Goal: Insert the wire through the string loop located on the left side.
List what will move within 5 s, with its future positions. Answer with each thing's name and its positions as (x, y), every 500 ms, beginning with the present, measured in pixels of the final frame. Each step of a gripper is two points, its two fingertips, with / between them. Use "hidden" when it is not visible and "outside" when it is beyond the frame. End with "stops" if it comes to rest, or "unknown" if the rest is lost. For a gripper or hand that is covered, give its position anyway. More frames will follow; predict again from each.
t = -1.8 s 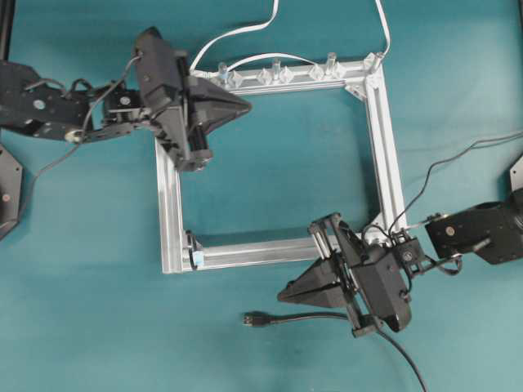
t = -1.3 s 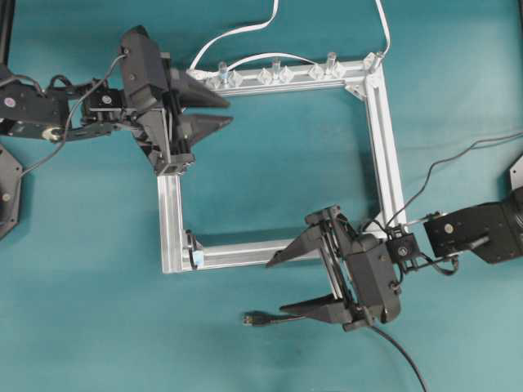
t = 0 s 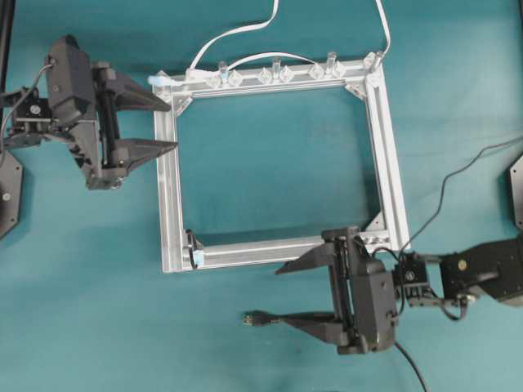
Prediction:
black USB cable: (345, 319) (345, 319) (345, 319) (345, 319) (345, 319) (343, 328) (343, 328) (343, 328) (343, 315) (343, 307) (343, 299)
robot's left gripper: (170, 103)/(178, 152) (168, 126)/(172, 177) (168, 129)/(171, 180) (166, 131)/(169, 181) stops
robot's right gripper: (284, 324)/(279, 267) (280, 343)/(277, 287) (281, 340)/(279, 286) (283, 337)/(280, 285) (278, 344)/(275, 294) (281, 325)/(280, 318) (284, 326)/(283, 320) (283, 326)/(282, 320) (271, 314)/(271, 307) (271, 311)/(270, 304) (268, 301)/(267, 294)

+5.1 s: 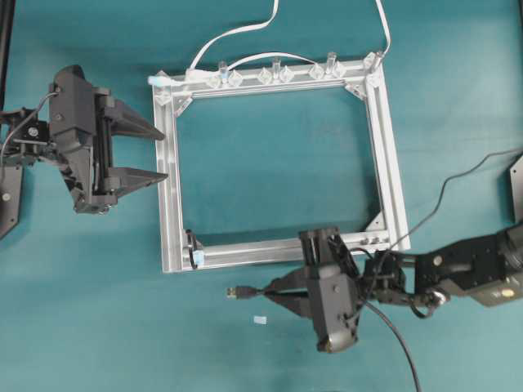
black USB cable: (343, 297) (346, 275) (346, 264) (346, 260) (346, 260) (346, 259) (343, 257) (330, 256) (315, 256) (303, 256) (299, 257)
robot's left gripper: (164, 133)/(168, 182) (164, 133)/(168, 183) (163, 134)/(166, 183) (162, 134)/(165, 184) (162, 134)/(165, 184) (162, 134)/(165, 184) (162, 135)/(165, 185) (145, 139)/(147, 188) (127, 141)/(129, 190) (114, 142)/(114, 191) (106, 142)/(106, 192)
robot's right gripper: (266, 295)/(266, 288) (263, 269)/(263, 263) (260, 250)/(259, 244) (259, 250)/(258, 244) (259, 250)/(259, 243) (259, 250)/(258, 243) (255, 247)/(255, 241) (240, 247)/(240, 240) (223, 247)/(222, 241) (206, 247)/(205, 240) (200, 248)/(199, 242)

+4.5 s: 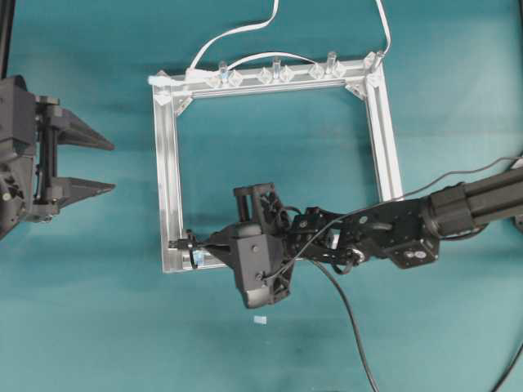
black USB cable: (303, 256) (299, 257) (297, 255) (297, 255) (297, 256) (297, 254) (297, 254) (295, 255) (295, 258) (308, 294) (312, 332)
robot's left gripper: (113, 142)/(114, 191) (106, 142)/(106, 192) (125, 190)/(117, 239) (146, 204)/(140, 252) (174, 216)/(168, 264) (187, 231)/(184, 259) (184, 237)/(182, 253) (183, 237)/(181, 253) (183, 238)/(181, 253) (157, 233)/(154, 249) (123, 238)/(120, 254)
robot's right gripper: (205, 247)/(205, 240) (200, 248)/(199, 242) (199, 244)/(198, 238) (199, 245)/(198, 238) (200, 248)/(199, 241) (200, 248)/(199, 241) (202, 248)/(201, 241) (205, 271)/(200, 220) (205, 276)/(200, 219) stops

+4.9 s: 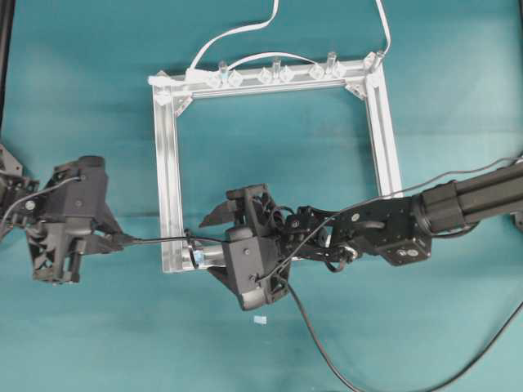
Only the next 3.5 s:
black USB cable: (312, 331) (313, 341) stops
robot's left gripper: (124, 236)/(122, 252) (117, 238)/(115, 254) (113, 220)/(106, 269) (114, 216)/(105, 267) (116, 206)/(106, 258) (113, 196)/(103, 249) (109, 188)/(100, 242) (108, 187)/(99, 240)
robot's right gripper: (206, 276)/(200, 220) (206, 277)/(200, 221) (207, 280)/(200, 223) (212, 279)/(205, 222) (213, 264)/(210, 204) (213, 248)/(213, 187) (216, 235)/(217, 173) (218, 234)/(219, 173)

